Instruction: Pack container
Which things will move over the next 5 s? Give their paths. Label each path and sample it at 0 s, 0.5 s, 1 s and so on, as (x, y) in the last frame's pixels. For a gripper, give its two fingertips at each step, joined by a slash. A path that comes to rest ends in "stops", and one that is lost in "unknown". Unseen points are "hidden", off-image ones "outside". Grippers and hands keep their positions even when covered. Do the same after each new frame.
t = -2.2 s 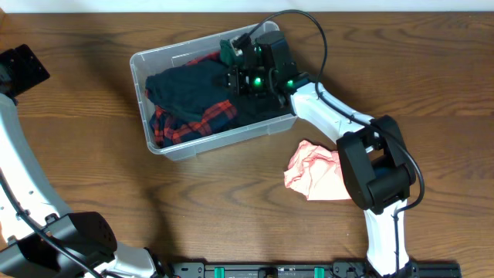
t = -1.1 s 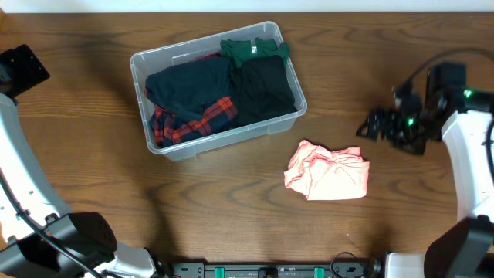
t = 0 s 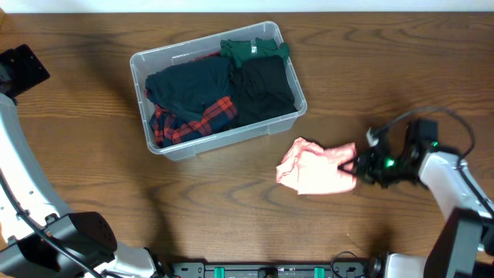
pink cloth: (316, 168) (275, 134) (233, 101) (217, 87) stops
robot's right gripper: (340, 164)/(340, 164) (291, 65)/(291, 65) (235, 92)/(236, 92) (233, 86)/(247, 87) (273, 64)/(309, 54) (342, 59)/(392, 54) (408, 81)/(475, 82) (411, 152)/(480, 144) (389, 175)/(444, 171) (361, 167)/(405, 165) (354, 172)/(395, 171)

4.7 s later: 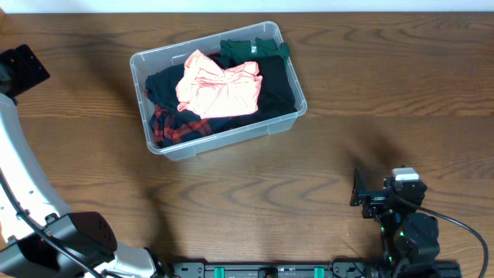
robot's left gripper: outside/(31, 68) outside/(31, 68) outside/(31, 68) (8, 83)/(54, 64) (57, 92)/(113, 87) (110, 148)/(162, 154) (123, 165)/(171, 172) (130, 167)/(175, 173) (142, 167)/(182, 173) (145, 170)/(185, 175) (145, 170)/(184, 175)

